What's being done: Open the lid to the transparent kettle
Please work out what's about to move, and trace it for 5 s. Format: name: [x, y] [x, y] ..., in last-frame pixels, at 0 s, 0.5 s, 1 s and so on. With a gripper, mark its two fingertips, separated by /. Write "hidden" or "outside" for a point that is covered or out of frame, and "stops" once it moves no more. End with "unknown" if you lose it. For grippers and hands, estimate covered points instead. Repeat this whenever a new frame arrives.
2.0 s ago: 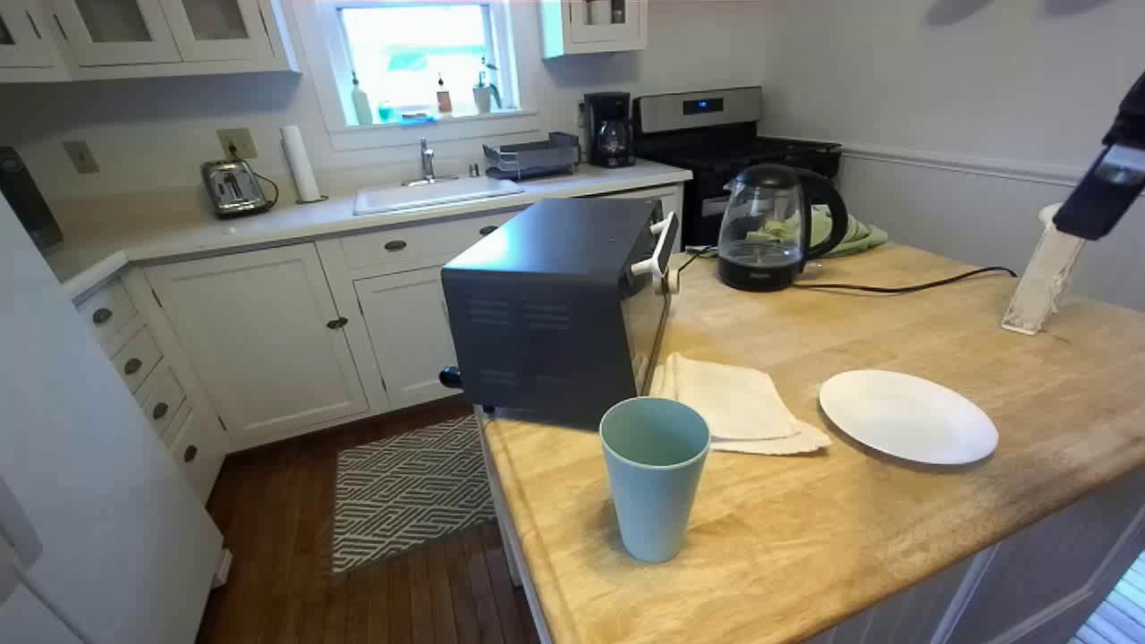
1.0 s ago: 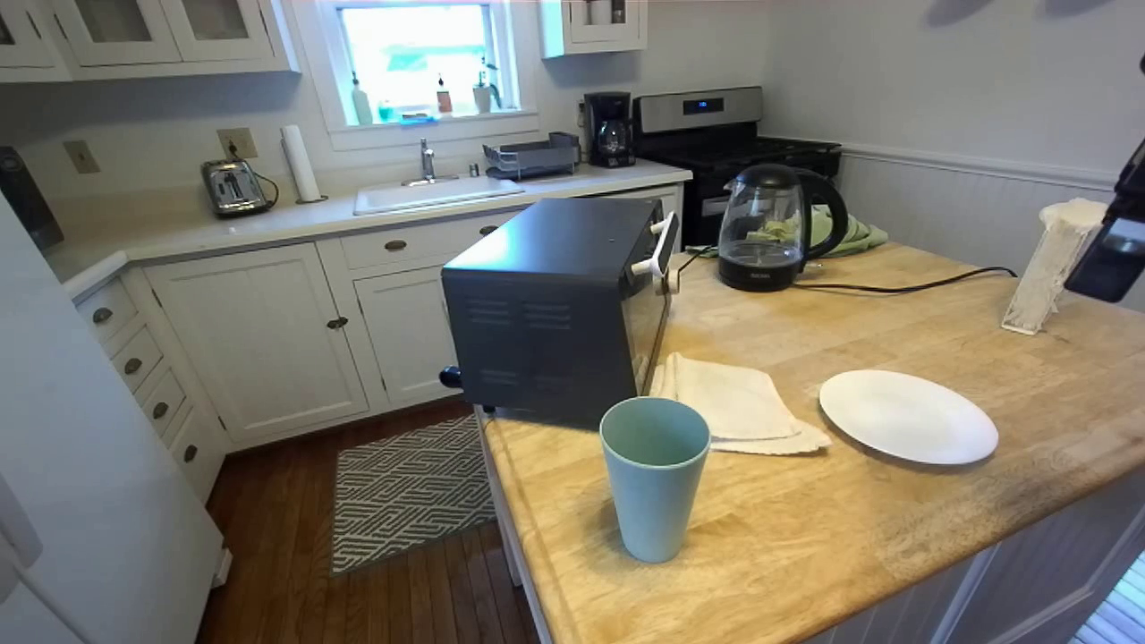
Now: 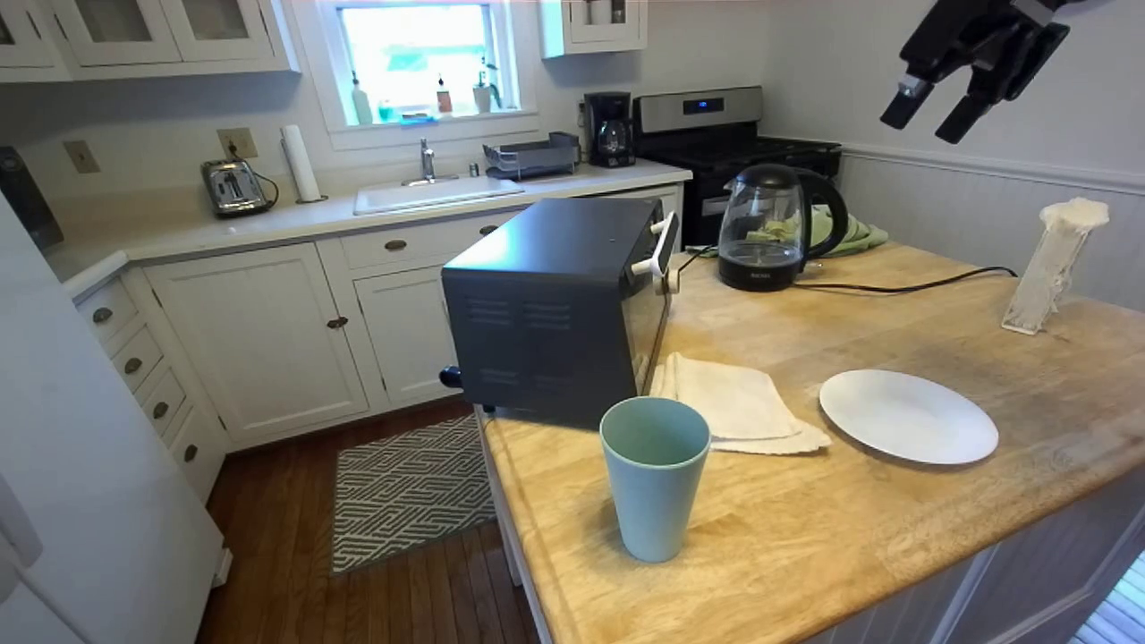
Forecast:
gripper: [943, 139]/[892, 125] [897, 115]/[845, 88] [864, 107]/[819, 75] [886, 122]/[841, 97] [882, 120]/[838, 95] [879, 129]/[834, 104] [857, 146]/[825, 129] [840, 151]/[832, 147] [845, 164]/[845, 164] [825, 175]/[825, 174] [824, 174]/[823, 174]

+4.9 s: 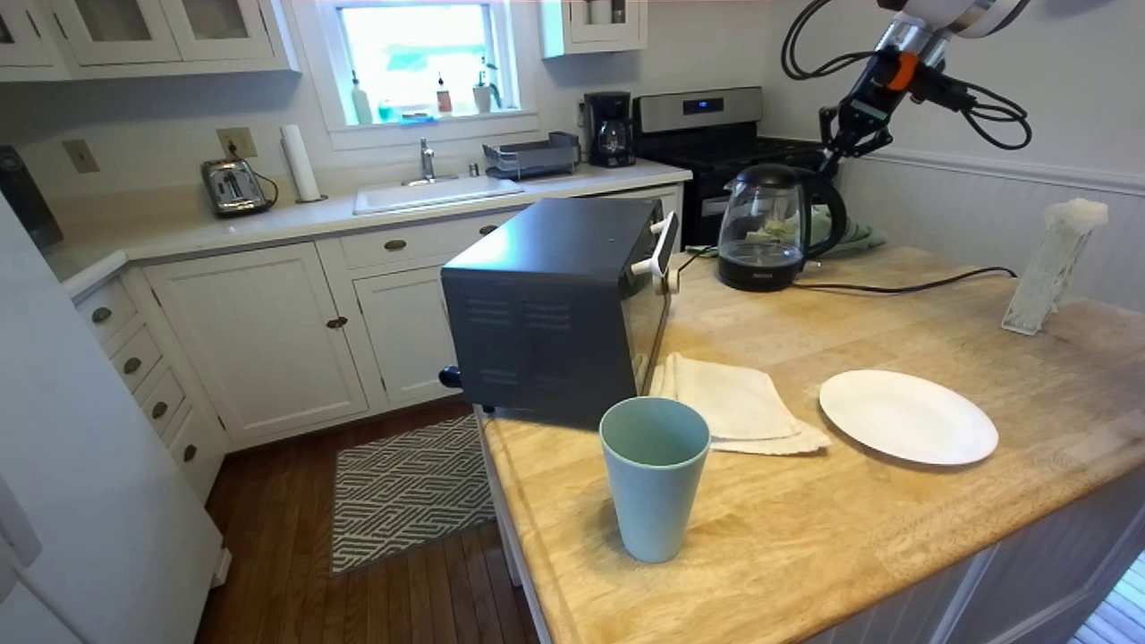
black kettle lid: [769, 173] [769, 173] [769, 173] [769, 173] [769, 173] [769, 173] [769, 172] [769, 170] [791, 145] stops

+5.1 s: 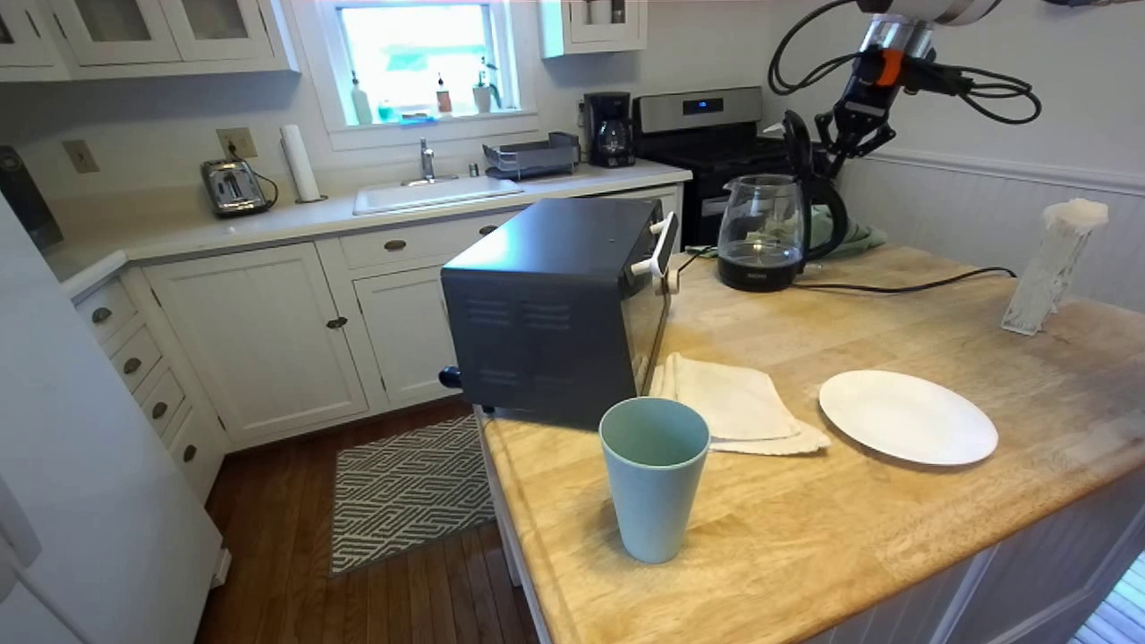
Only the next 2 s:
gripper: [831, 178]/[830, 178] [832, 172]/[832, 172] [864, 133]/[858, 131] [909, 70]/[881, 55] [914, 50]/[873, 32]

